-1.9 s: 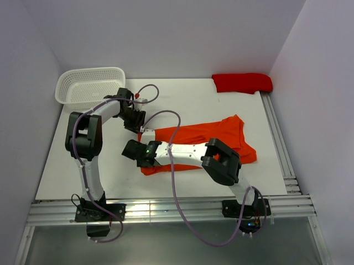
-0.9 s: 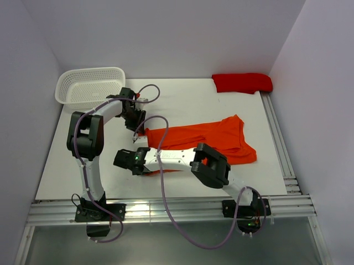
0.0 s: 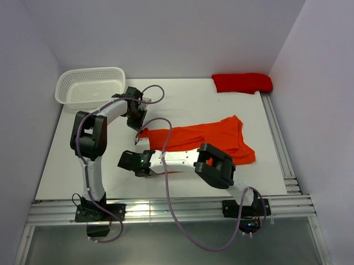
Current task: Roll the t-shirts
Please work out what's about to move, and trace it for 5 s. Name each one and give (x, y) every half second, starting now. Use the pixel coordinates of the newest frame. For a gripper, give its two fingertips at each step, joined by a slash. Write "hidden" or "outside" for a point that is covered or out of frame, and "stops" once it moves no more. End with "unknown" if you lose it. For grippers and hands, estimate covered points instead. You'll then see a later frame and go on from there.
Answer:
orange t-shirt: (198, 146) (193, 148) (188, 150) stops
robot's left gripper: (141, 132)/(141, 132) (136, 132)/(136, 132) (132, 126)/(139, 129) (124, 125)/(132, 127) (127, 139)/(134, 139) (130, 142)/(135, 142) (134, 141)/(134, 141) (135, 139)/(135, 139) (137, 137)/(137, 137) stops
robot's right gripper: (143, 171)/(144, 171) (135, 173)/(135, 173) (134, 173)/(134, 173) (135, 171)/(135, 171) (136, 171)/(136, 171) (137, 171)/(137, 171) (139, 172)/(139, 172) (139, 172)/(139, 172) (139, 172)/(144, 174) (131, 163)/(139, 165) (128, 153)/(136, 154)

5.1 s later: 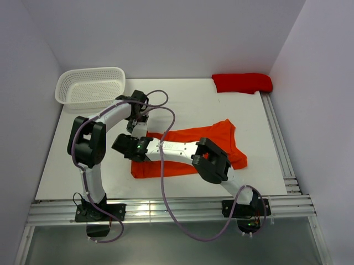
robot's left gripper: (139, 138)/(139, 138) (140, 138)/(140, 138) (141, 138)/(141, 138) (137, 129)/(146, 131) (129, 137)/(137, 138) (138, 141)/(144, 141) (142, 140)/(142, 140) (134, 137)/(134, 137) (136, 136)/(136, 136) stops
robot's right gripper: (130, 153)/(138, 153) (131, 153)/(139, 153) (137, 155)/(137, 155) (141, 156)/(141, 156) (142, 155)/(142, 155) (143, 155)/(143, 155) (142, 155)/(142, 155) (141, 155)/(146, 157) (135, 150)/(137, 151) (131, 152)/(133, 152) (135, 158)/(140, 158)

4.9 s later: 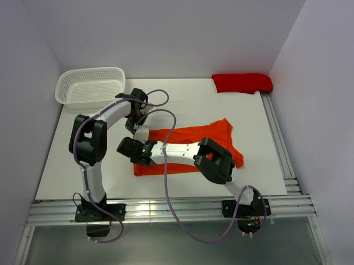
robot's left gripper: (137, 136)/(137, 136) (137, 136)/(138, 136) (137, 130)/(146, 133) (131, 124)/(141, 125) (134, 139)/(141, 139) (138, 139)/(138, 139) (138, 139)/(138, 139) (140, 138)/(140, 138) (141, 137)/(141, 137) (140, 130)/(148, 132) (132, 137)/(140, 138)
robot's right gripper: (135, 157)/(139, 157) (134, 160)/(141, 160) (136, 161)/(137, 161) (137, 160)/(137, 160) (137, 161)/(138, 161) (135, 159)/(139, 161) (140, 160)/(147, 162) (133, 153)/(141, 153) (138, 157)/(141, 157) (139, 160)/(140, 160) (139, 159)/(140, 159)

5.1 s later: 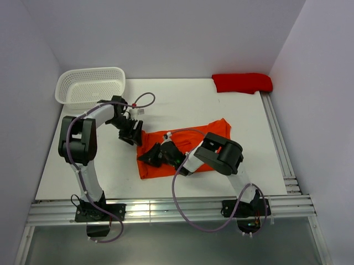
robot's left gripper: (134, 144)/(142, 145) (141, 141)/(141, 141) (141, 141)/(141, 141) (142, 143)/(142, 143) (141, 141)/(141, 141) (141, 139)/(141, 139) (141, 139)/(141, 139) (142, 138)/(142, 138) (143, 138)/(143, 138) (143, 138)/(144, 138) (142, 132)/(149, 135)
robot's right gripper: (139, 159)/(139, 159) (139, 158)/(140, 159) (139, 165)/(143, 166) (142, 171)/(145, 172) (136, 180)/(140, 181) (135, 188)/(140, 188) (135, 158)/(139, 158) (134, 148)/(139, 148) (138, 149)/(143, 149) (139, 152)/(146, 152) (142, 154)/(144, 154)

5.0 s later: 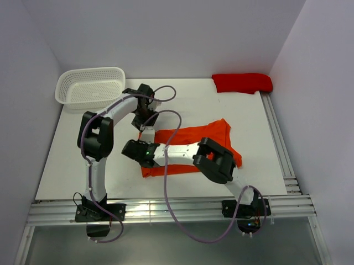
robot's left gripper: (142, 131)/(150, 134) (134, 127)/(144, 129) (140, 138)/(145, 138) (143, 136)/(143, 136) (143, 134)/(143, 134) (143, 135)/(143, 135) (144, 135)/(144, 135) (145, 134)/(145, 134) (145, 135)/(145, 135) (143, 133)/(150, 135) (138, 120)/(148, 122)
robot's right gripper: (143, 155)/(144, 155) (143, 154)/(144, 154) (141, 154)/(142, 154) (139, 153)/(144, 155) (139, 163)/(145, 164) (141, 167)/(148, 168) (130, 153)/(138, 153) (137, 148)/(145, 148) (138, 150)/(145, 150) (142, 152)/(143, 152) (142, 153)/(143, 153)

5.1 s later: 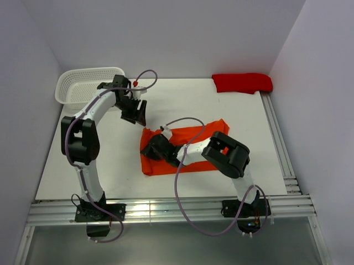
robot's left gripper: (137, 123)/(146, 125) (140, 138)/(147, 139) (144, 136)/(144, 136) (144, 136)/(144, 136) (144, 136)/(144, 136) (144, 136)/(144, 136) (145, 136)/(145, 136) (146, 135)/(146, 135) (146, 132)/(150, 134) (146, 119)/(155, 122) (137, 134)/(145, 136)
robot's right gripper: (142, 152)/(143, 153) (141, 154)/(142, 155) (140, 152)/(144, 155) (140, 166)/(146, 168) (142, 177)/(149, 178) (130, 161)/(139, 161) (137, 151)/(145, 150) (138, 152)/(146, 151) (142, 156)/(149, 155) (147, 156)/(149, 156) (145, 154)/(146, 155)

